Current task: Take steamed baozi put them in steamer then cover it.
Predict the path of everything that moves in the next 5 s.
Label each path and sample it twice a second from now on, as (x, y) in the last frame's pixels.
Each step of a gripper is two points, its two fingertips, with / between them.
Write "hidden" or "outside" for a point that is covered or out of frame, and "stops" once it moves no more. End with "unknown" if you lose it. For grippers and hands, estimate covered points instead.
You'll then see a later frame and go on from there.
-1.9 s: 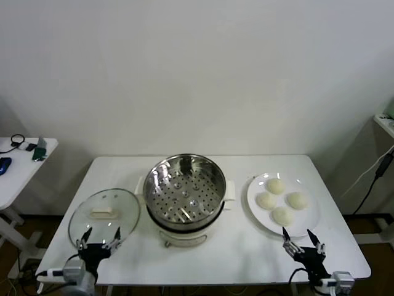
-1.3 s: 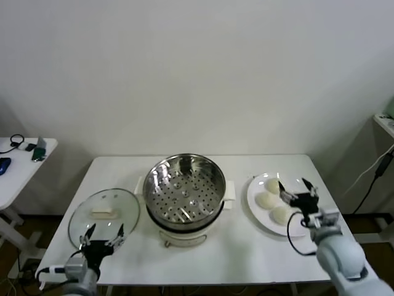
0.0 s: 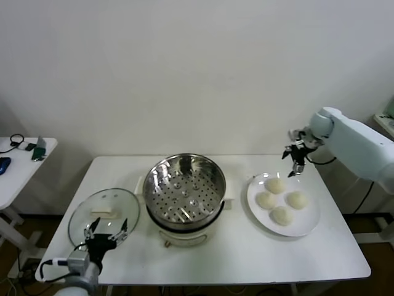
white baozi: (275, 186) (274, 186) (273, 186) (273, 185) (272, 176) (269, 152) (220, 136) (195, 165) (190, 175) stops
robot's right gripper: (283, 162)/(288, 181) (278, 176)/(284, 193) (276, 178)/(281, 195) (275, 178)/(280, 194) (278, 176)/(282, 190) (256, 138)/(264, 152) (200, 139)/(219, 149) (186, 170)/(205, 174) (182, 174)/(200, 178) (179, 172)/(201, 177) (209, 146)/(230, 160)

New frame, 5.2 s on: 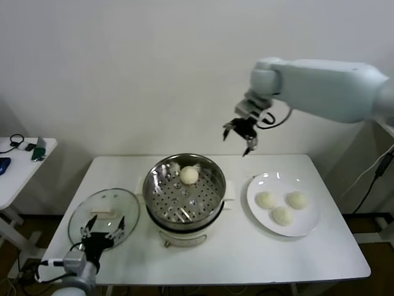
white baozi: (266, 200) (266, 200) (266, 200) (265, 200) (265, 199) (264, 198) (249, 157) (204, 142) (177, 173) (164, 189) (164, 191)
robot's right gripper: (239, 143)/(257, 161) (272, 173)/(278, 195) (271, 184)/(275, 205) (267, 188)/(271, 207) (266, 190)/(269, 208) (266, 189)/(268, 203) (255, 147)/(259, 162) (197, 139)/(202, 157) (173, 169)/(180, 185) (162, 180)/(169, 197) (169, 171)/(179, 191)

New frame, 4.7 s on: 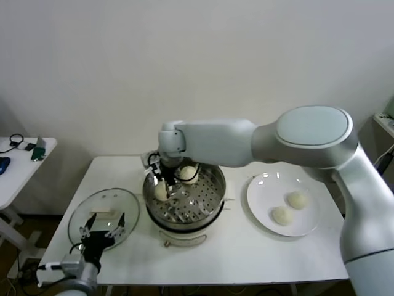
white baozi: (282, 216) (282, 216) (282, 216) (282, 216) (282, 216) (281, 215) (280, 209) (278, 200) (246, 163) (204, 171) (186, 198)
robot's left gripper: (95, 216)/(122, 215) (97, 215)/(124, 215) (98, 214)/(125, 214) (96, 217)/(123, 217) (96, 219)/(123, 218) (97, 219)/(124, 219) (97, 220)/(124, 219) (97, 220)/(123, 219) (95, 219)/(122, 219) (92, 217)/(120, 216) (86, 217)/(115, 216)
robot's right gripper: (161, 179)/(170, 199) (189, 159)/(199, 179) (262, 167)/(272, 187) (283, 190)/(291, 211) (281, 200)/(289, 221) (281, 205)/(289, 226) (280, 206)/(287, 224) (276, 195)/(284, 211) (246, 144)/(260, 159) (188, 169)/(209, 177) (176, 204)/(198, 207)

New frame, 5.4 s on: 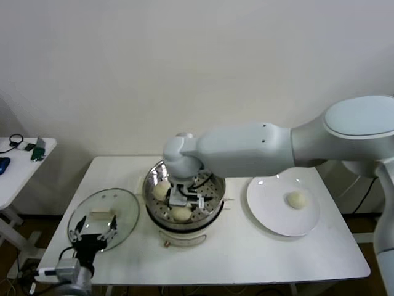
white baozi: (297, 200) (297, 200) (297, 200) (297, 200) (297, 200) (297, 200) (296, 199) (295, 194) (276, 163) (232, 157) (206, 177)
robot's right gripper: (173, 209)/(195, 212) (172, 204)/(197, 209) (228, 153)/(248, 169) (287, 166)/(299, 186) (301, 178)/(311, 197) (295, 186)/(303, 206) (295, 190)/(302, 209) (295, 190)/(301, 206) (279, 156)/(286, 173) (226, 143)/(234, 162) (201, 172)/(209, 190)

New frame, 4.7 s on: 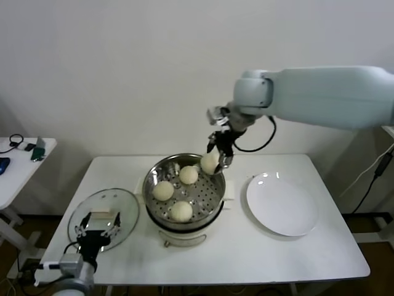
white baozi: (211, 163) (202, 187) (202, 192) stops
robot's left gripper: (90, 215)/(118, 215) (89, 215)/(116, 215) (88, 215)/(116, 215) (89, 213)/(117, 212) (94, 205)/(122, 205) (92, 196)/(120, 198) (82, 193)/(112, 196) (67, 196)/(96, 202) (82, 210)/(96, 221) (93, 211)/(102, 224) (92, 205)/(98, 219)
robot's right gripper: (210, 155)/(218, 174) (200, 178)/(208, 196) (200, 181)/(210, 201) (195, 160)/(202, 182) (211, 79)/(200, 99) (282, 89)/(261, 100) (323, 136)/(299, 142) (335, 190)/(310, 191) (324, 215)/(298, 215) (316, 227)/(290, 226) (316, 235)/(290, 235)

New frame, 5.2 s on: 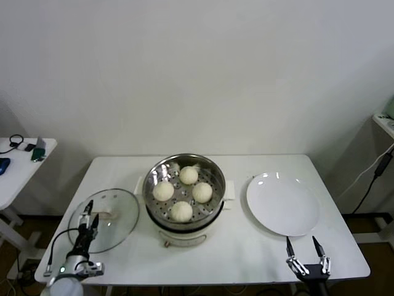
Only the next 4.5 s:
glass lid with cream handle: (104, 220) (104, 220) (103, 220) (99, 215) (100, 202) (114, 186) (132, 173) (165, 175) (182, 182) (185, 187)
robot's left gripper: (91, 203)/(97, 216) (93, 199)/(98, 213) (95, 200)/(98, 207) (96, 202)/(97, 203) (77, 183)/(78, 184) (78, 154)/(79, 156) (116, 152)/(117, 154) (154, 153)/(155, 155) (176, 159)/(176, 161) (179, 165)/(179, 167)
robot's right gripper: (315, 237)/(289, 237) (314, 241)/(288, 241) (312, 244)/(285, 243) (313, 244)/(286, 244) (312, 245)/(285, 245) (309, 242)/(282, 242) (303, 237)/(277, 238) (304, 235)/(279, 236) (305, 236)/(280, 237) (311, 237)/(285, 237)

